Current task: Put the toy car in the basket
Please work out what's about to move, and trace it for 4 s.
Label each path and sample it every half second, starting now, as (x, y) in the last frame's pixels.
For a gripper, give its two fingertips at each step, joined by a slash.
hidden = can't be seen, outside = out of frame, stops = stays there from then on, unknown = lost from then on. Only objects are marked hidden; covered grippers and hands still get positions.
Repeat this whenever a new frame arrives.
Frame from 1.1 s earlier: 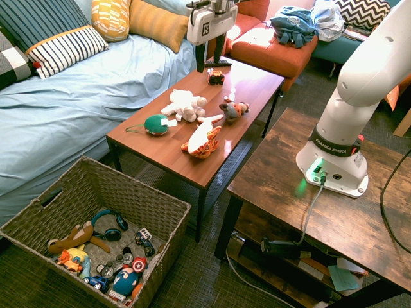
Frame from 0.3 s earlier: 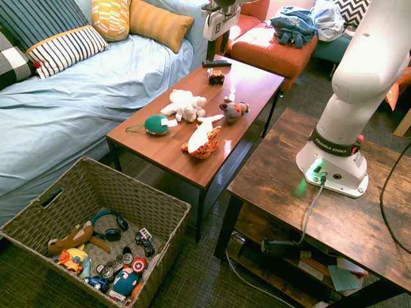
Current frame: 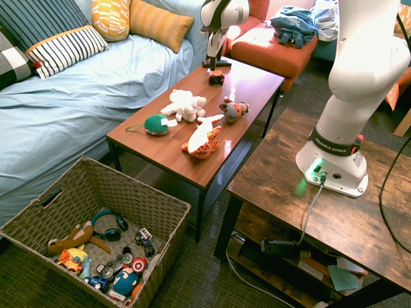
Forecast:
orange toy car: (216, 77) (216, 77) (216, 77) (213, 67) (211, 58) (166, 80) (120, 117) (107, 184) (120, 236)
robot gripper: (213, 71)/(218, 61) (218, 73)/(218, 63) (212, 84)/(215, 74) (209, 74)/(212, 65) (205, 64)/(210, 56) (160, 89)/(166, 76) (116, 129)/(121, 111) (94, 173)/(101, 151) (86, 170)/(94, 145)

